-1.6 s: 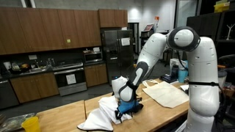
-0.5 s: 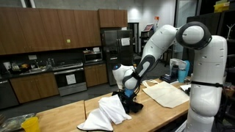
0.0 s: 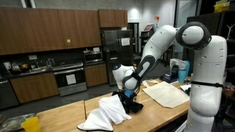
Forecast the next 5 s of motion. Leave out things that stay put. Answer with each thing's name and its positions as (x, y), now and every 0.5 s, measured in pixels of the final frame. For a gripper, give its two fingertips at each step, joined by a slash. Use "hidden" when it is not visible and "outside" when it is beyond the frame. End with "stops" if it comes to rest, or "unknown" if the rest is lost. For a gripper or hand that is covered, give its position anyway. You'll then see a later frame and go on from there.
gripper: (131, 96)/(125, 103) (132, 96)/(125, 103) (128, 100)/(121, 105) (126, 101)/(117, 103) (123, 107)/(114, 106) (118, 111)/(112, 110) (117, 109)/(116, 108) (115, 107)/(115, 107) (106, 98)/(106, 98) (100, 90)/(100, 90) (95, 101)/(93, 102)

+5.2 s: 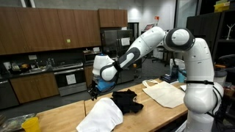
gripper: (95, 99)/(92, 100) (112, 96)/(106, 99) (132, 99)/(123, 102) (136, 98)/(126, 98) (135, 100)/(125, 97) (134, 109)/(124, 106) (139, 100)/(130, 99) (138, 101)/(129, 101) (134, 100)/(130, 101) (136, 100)/(128, 101) (136, 99)/(127, 99)

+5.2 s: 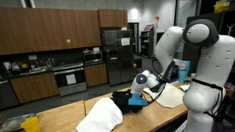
gripper: (136, 99)/(127, 99) (134, 104)/(125, 103) (130, 109)/(124, 108) (131, 111)/(124, 111) (132, 112)/(123, 114) (133, 118)/(127, 123) (136, 120)/(130, 127) (140, 127)/outside (140, 127)/outside (139, 126)/outside (133, 115)/(130, 123)

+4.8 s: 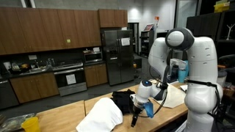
gripper: (134, 119)/(133, 128) (133, 109)/(128, 116) (138, 111)/(132, 117) (138, 118)/(135, 127) (139, 126)/outside (141, 129)/outside (140, 129)/outside (141, 129)/outside outside outside outside

